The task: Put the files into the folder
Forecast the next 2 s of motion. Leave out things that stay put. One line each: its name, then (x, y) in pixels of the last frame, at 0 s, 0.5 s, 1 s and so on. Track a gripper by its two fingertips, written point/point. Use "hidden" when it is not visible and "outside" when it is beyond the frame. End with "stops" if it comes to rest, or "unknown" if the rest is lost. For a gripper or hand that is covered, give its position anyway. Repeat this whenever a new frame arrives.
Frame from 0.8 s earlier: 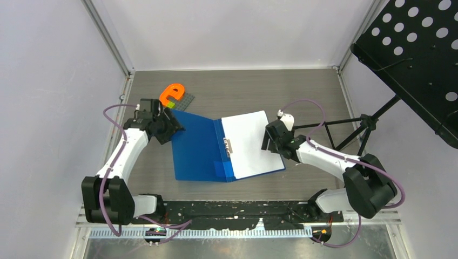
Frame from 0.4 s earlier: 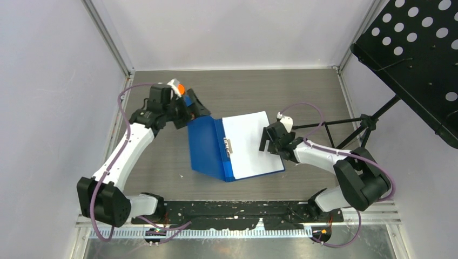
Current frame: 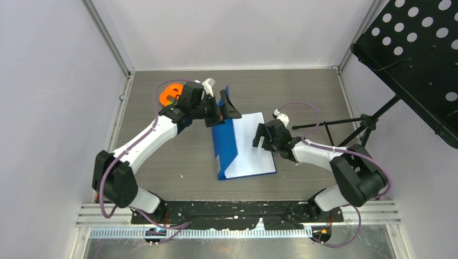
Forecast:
robot's left gripper: (225, 122)/(240, 115) (236, 121)/(250, 114) (214, 127)/(232, 123) (186, 140)/(207, 140) unknown
robot's right gripper: (254, 142)/(271, 146) (271, 142)/(289, 149) (268, 142)/(287, 147) (260, 138)/(279, 142) unknown

